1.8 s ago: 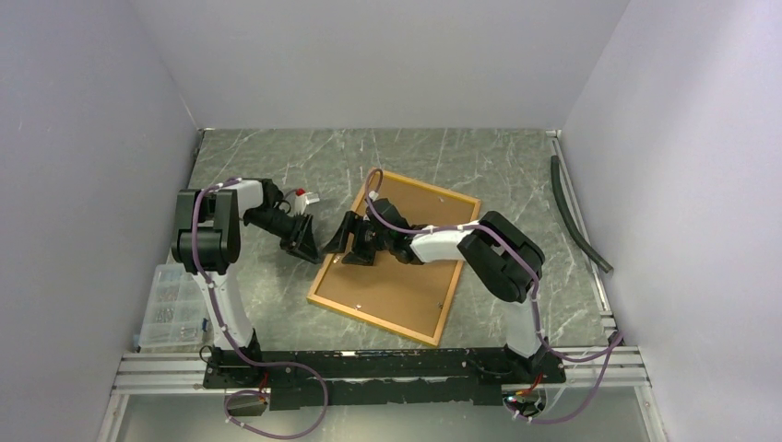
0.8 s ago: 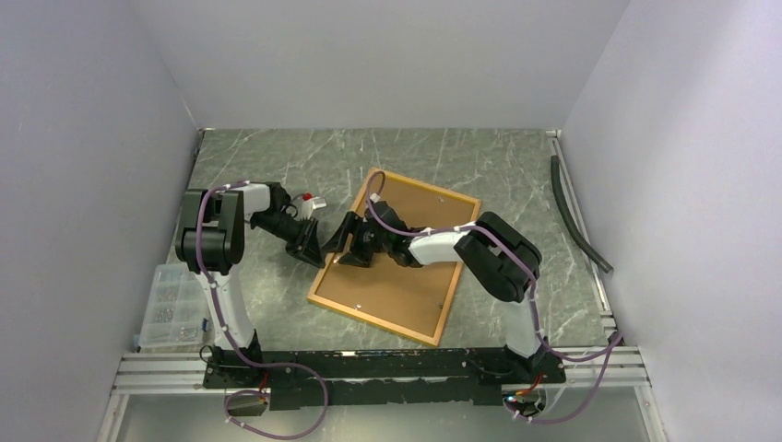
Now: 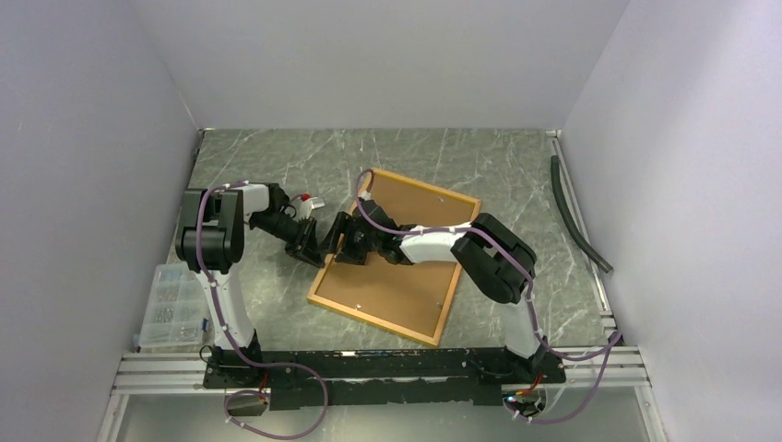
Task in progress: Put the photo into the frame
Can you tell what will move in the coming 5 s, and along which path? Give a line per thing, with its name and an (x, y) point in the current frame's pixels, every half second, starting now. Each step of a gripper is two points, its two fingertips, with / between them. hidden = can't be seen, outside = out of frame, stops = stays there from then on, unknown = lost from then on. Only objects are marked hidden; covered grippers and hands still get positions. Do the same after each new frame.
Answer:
robot's left gripper: (324, 266)/(325, 265) (322, 264)/(323, 264) (319, 257)/(320, 257) (323, 264)/(323, 264) (317, 256)/(319, 256) (313, 279)/(315, 280) (323, 291)/(324, 293) (338, 325)/(340, 328) (319, 239)/(323, 243) (309, 223)/(313, 221) (315, 220)/(317, 218)
robot's right gripper: (318, 250)/(336, 258) (323, 252)/(343, 258) (322, 257)/(341, 261) (315, 253)/(333, 258) (338, 234)/(363, 239) (465, 231)/(490, 251) (448, 221)/(471, 240) (425, 207)/(449, 223) (427, 194)/(453, 209) (370, 200)/(394, 207) (336, 210)/(357, 214)

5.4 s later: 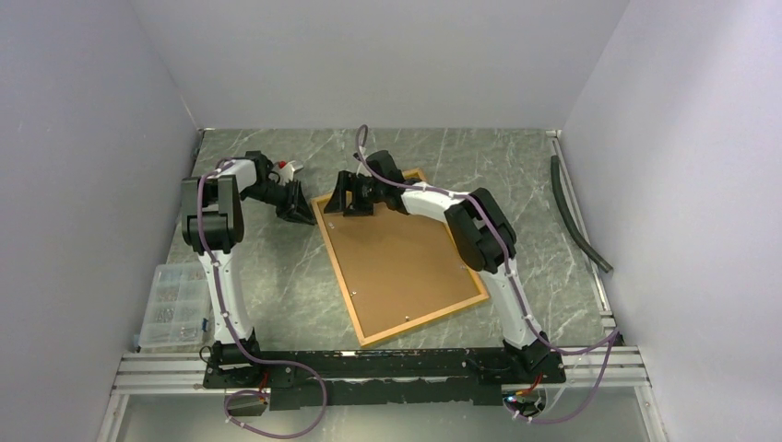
robot's left gripper: (315, 223)/(317, 221) (314, 223)/(318, 221) (316, 224)/(320, 221) (319, 224)/(322, 222) (320, 224)/(322, 222) (320, 224)/(321, 223) (320, 224)/(321, 223) (316, 226)/(319, 224) (319, 262)/(321, 263) (330, 281)/(332, 284) (358, 299)/(360, 302)
robot's right gripper: (325, 212)/(343, 215) (318, 219)/(334, 220) (317, 220)/(333, 222) (317, 223)/(332, 224) (315, 226)/(329, 227) (314, 226)/(329, 227) (311, 226)/(326, 228) (323, 226)/(343, 229) (432, 171)/(456, 186) (416, 179)/(439, 194) (369, 162)/(391, 173)

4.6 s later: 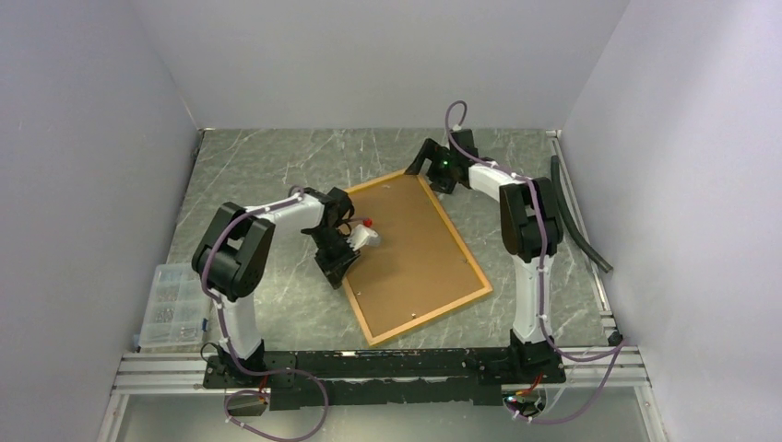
robot's left gripper: (336, 285)/(338, 288) (369, 307)/(371, 310) (358, 276)/(366, 288) (291, 191)/(303, 191) (314, 230)/(318, 228) (322, 266)/(326, 266) (315, 243)/(321, 242) (326, 235)/(329, 233) stops
robot's right gripper: (405, 174)/(428, 188) (358, 167)/(380, 176) (386, 157)/(412, 168) (440, 221)/(467, 237) (458, 249)/(483, 270) (466, 224)/(490, 244) (457, 207)/(481, 225) (361, 213)/(383, 223) (331, 219)/(350, 229) (327, 219)/(345, 229) (323, 217)/(340, 228)

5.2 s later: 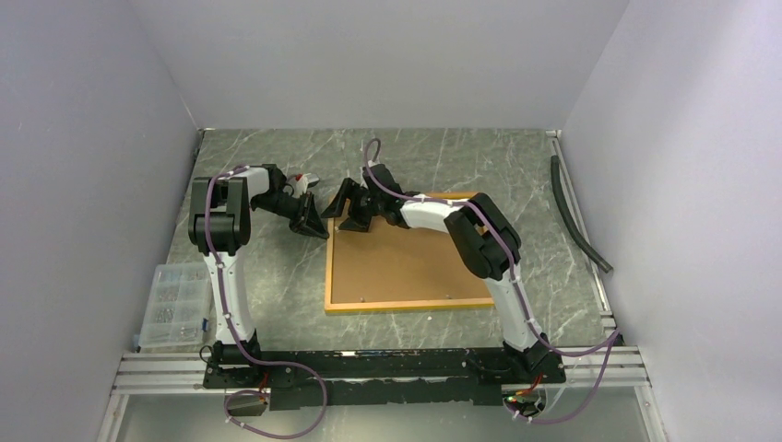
yellow wooden picture frame with photo: (411, 249) (411, 249) (411, 249) (411, 249) (411, 249) (411, 249) (406, 245) (395, 246) stops
robot's left gripper: (329, 237)/(329, 236) (329, 236)/(329, 236) (328, 236)/(328, 236) (303, 223)/(314, 217) (267, 210)/(290, 209) (249, 214)/(274, 212) (257, 226)/(278, 237) (279, 233)/(289, 268) (285, 244)/(289, 281) (289, 243)/(290, 280) (292, 244)/(291, 279)
robot's right gripper: (322, 217)/(339, 227) (320, 218)/(336, 228) (319, 217)/(338, 226) (365, 252)/(387, 242) (378, 307)/(394, 290) (380, 312)/(390, 298) (373, 300)/(378, 293) (337, 249)/(337, 249) (367, 290)/(375, 281) (359, 299)/(368, 288) (358, 297)/(362, 291)

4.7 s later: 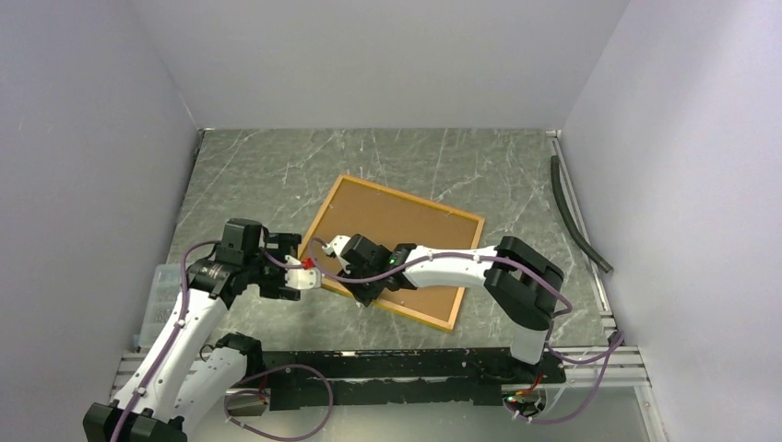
yellow wooden picture frame with photo: (392, 247) (392, 247) (392, 245) (389, 243) (387, 241) (384, 241) (384, 239) (381, 232) (383, 220) (420, 187) (439, 169)
robot's left gripper: (291, 244)/(291, 280) (293, 252)/(290, 287) (300, 256)/(294, 289) (322, 256)/(311, 284) (327, 248)/(322, 259) (323, 242)/(321, 250) (318, 240)/(316, 249) (317, 226)/(314, 248) (305, 205)/(308, 242) (275, 159)/(301, 194) (255, 171)/(286, 180)
robot's right gripper: (358, 299)/(366, 289) (358, 296)/(362, 291) (359, 293)/(362, 289) (351, 283)/(354, 279) (350, 277)/(353, 273) (362, 277)/(380, 247) (370, 290)/(380, 256) (374, 256)/(377, 248) (373, 232)/(378, 223) (391, 185)/(398, 178) (447, 139)/(455, 138)

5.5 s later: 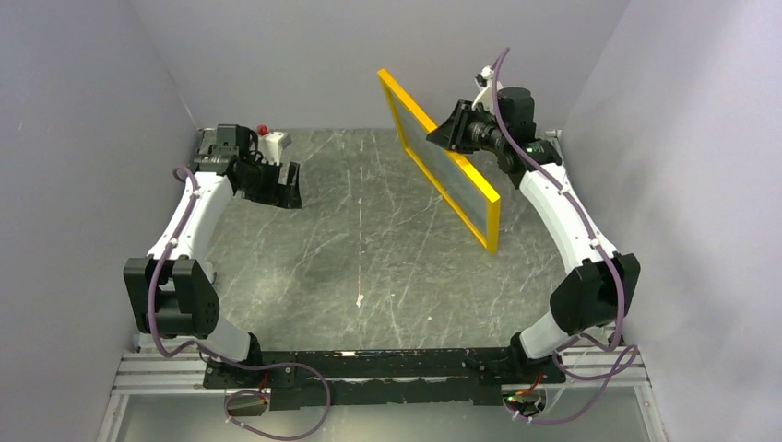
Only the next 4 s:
yellow wooden picture frame with photo: (442, 165) (418, 175) (438, 178) (437, 195) (415, 221) (404, 226) (393, 230) (384, 231) (381, 232)
robot's left gripper: (273, 199)/(302, 205) (285, 198)/(311, 203) (297, 192)/(321, 197) (298, 202)/(322, 206) (298, 213)/(322, 217) (295, 217)/(318, 223) (289, 225)/(313, 233) (280, 234)/(304, 241) (270, 234)/(296, 239)
robot's right gripper: (428, 137)/(435, 138) (419, 133)/(423, 137) (454, 131)/(457, 136) (451, 152)/(466, 166) (449, 195)/(462, 207) (448, 218)/(453, 222) (440, 228)/(446, 234) (420, 228)/(437, 242) (427, 224)/(453, 232)

